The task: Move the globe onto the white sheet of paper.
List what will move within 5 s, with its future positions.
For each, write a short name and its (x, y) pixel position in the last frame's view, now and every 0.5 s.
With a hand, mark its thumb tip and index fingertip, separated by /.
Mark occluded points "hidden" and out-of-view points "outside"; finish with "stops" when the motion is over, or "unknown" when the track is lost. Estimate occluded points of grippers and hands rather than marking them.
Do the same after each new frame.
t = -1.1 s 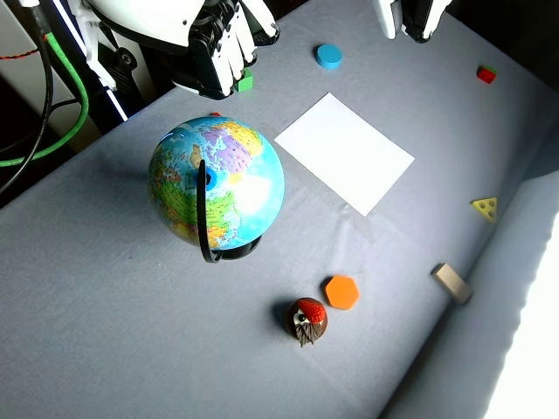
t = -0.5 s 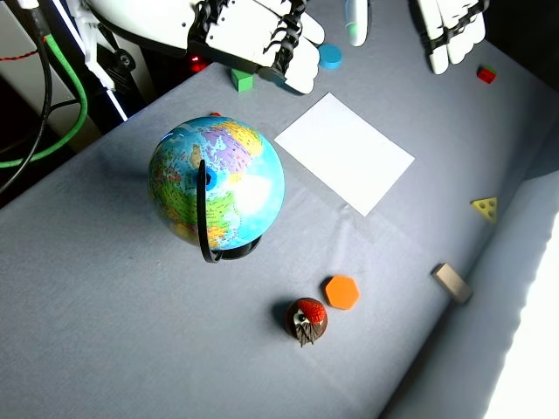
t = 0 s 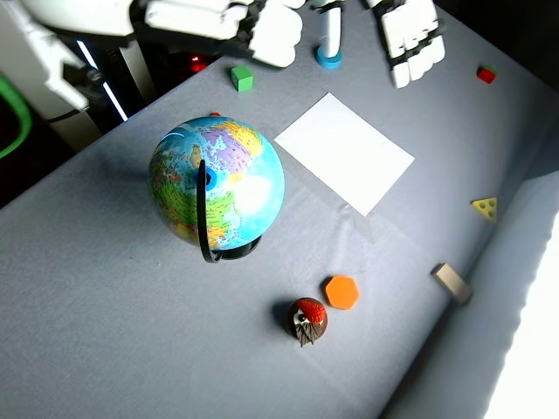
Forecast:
left white robot hand: (229, 0) (186, 35) (142, 70) (128, 136) (113, 186) (98, 171) (101, 176) (115, 194) (134, 197) (140, 202) (141, 195)
right white robot hand: (329, 57)/(401, 86) (309, 62)/(375, 94) (289, 68)/(348, 102) (290, 72)/(346, 106) (289, 78)/(343, 111) (284, 91)/(336, 125) (282, 96)/(332, 131) stops

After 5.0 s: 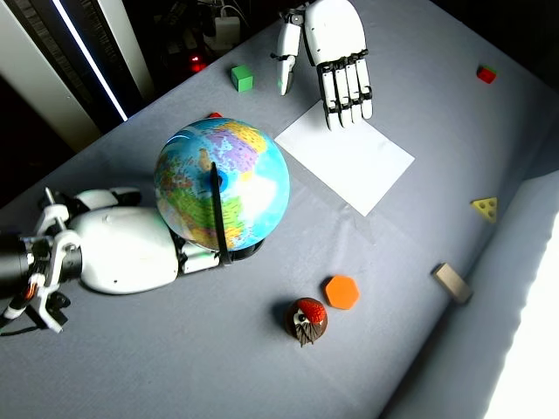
blue globe on black stand: (222, 188) (253, 174) (287, 159) (327, 139) (368, 120) (385, 110) stops
left white robot hand: (141, 195) (168, 183) (198, 170) (239, 153) (280, 136) (291, 127) (257, 117) (236, 104) (232, 92) (229, 85) (224, 97)
right white robot hand: (283, 94)/(334, 130) (282, 93)/(333, 129) (281, 92)/(332, 128) (280, 91)/(330, 127) (278, 90)/(328, 126) (275, 86)/(325, 124) (271, 81)/(323, 117) (254, 79)/(311, 117) (228, 80)/(291, 123) (213, 79)/(275, 121) (238, 71)/(275, 89)

